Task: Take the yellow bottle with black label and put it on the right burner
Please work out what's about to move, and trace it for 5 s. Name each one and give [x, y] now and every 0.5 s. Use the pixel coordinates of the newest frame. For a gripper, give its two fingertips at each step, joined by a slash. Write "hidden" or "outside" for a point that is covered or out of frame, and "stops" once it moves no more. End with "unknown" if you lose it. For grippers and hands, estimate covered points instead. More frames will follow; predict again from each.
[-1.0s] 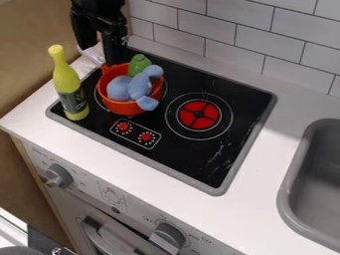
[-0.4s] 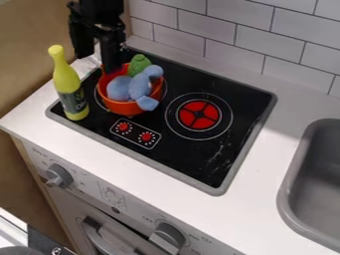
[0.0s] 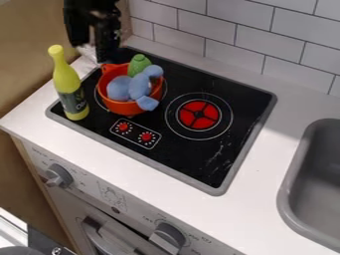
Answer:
yellow bottle with black label: [70, 87] [70, 87] [70, 87] [70, 87] [69, 87] [69, 87] [80, 83] [106, 76] [133, 69] [161, 70] [179, 65]
black robot gripper: [77, 45]/[105, 62] [69, 38]/[93, 59] [56, 36]/[77, 60] [45, 37]/[66, 62] [47, 44]/[65, 65] [50, 57]/[63, 69] [61, 54]/[74, 63] [86, 43]/[103, 50] [110, 32]/[132, 37] [137, 39]/[155, 44] [155, 40]/[174, 46]

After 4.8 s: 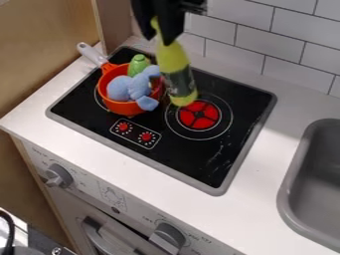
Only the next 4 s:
yellow bottle with black label: [175, 66] [185, 65] [188, 75] [187, 87] [186, 90] stops
black robot gripper: [149, 39]/[167, 45] [164, 42]/[183, 47] [169, 54]/[188, 60] [170, 65]/[188, 73] [164, 66]/[194, 76] [159, 63]/[203, 77] [148, 50]/[192, 64] [109, 37]/[148, 50] [79, 36]/[112, 52]

